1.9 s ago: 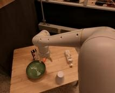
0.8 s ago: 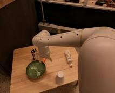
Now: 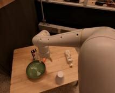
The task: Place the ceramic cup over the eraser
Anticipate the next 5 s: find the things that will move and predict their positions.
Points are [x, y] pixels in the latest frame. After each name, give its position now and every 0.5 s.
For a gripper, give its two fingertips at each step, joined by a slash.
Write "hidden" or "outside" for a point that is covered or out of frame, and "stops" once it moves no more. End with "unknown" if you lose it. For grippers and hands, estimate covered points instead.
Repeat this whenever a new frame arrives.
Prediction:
robot's right gripper: [40, 61]/[51, 60] [40, 61]/[51, 60] [40, 61]/[51, 60] [40, 61]/[51, 60] [40, 61]/[51, 60] [40, 61]/[52, 60] [47, 59]/[59, 59] [52, 64]/[64, 65] [53, 70]/[64, 71] [52, 73]/[64, 75] [53, 75]/[64, 77]

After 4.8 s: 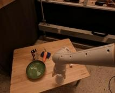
white ceramic cup: [60, 78] [60, 78] [59, 78] [58, 77] [58, 77] [58, 76] [58, 76] [59, 75] stops
robot's right gripper: [53, 75]/[64, 76] [53, 75]/[64, 76] [54, 74]/[63, 76] [57, 74]/[58, 75] [57, 74]/[58, 74] [55, 74]/[60, 75] [52, 73]/[64, 74] [52, 72]/[66, 73] [52, 71]/[66, 71] [53, 71]/[63, 71] [56, 71]/[59, 71]

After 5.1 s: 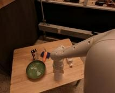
white ceramic cup: [59, 75] [57, 74] [58, 68] [58, 54] [50, 43] [42, 39] [38, 41] [33, 44] [33, 46] [33, 48] [34, 48]
robot's right gripper: [57, 71]/[59, 71] [57, 71]/[59, 71] [58, 65]/[60, 65] [58, 51]/[60, 51] [51, 40]/[52, 40] [42, 36]/[44, 36] [37, 38]/[39, 38] [32, 40]/[34, 40] [31, 43]/[33, 43] [32, 44]/[34, 44] [33, 45]/[34, 45]

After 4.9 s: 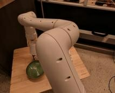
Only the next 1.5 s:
white ceramic cup: [34, 48] [34, 49] [34, 50] [34, 51]
robot's right gripper: [33, 45]/[34, 45] [33, 45]/[34, 45] [30, 47]/[37, 46] [27, 49]/[40, 46]

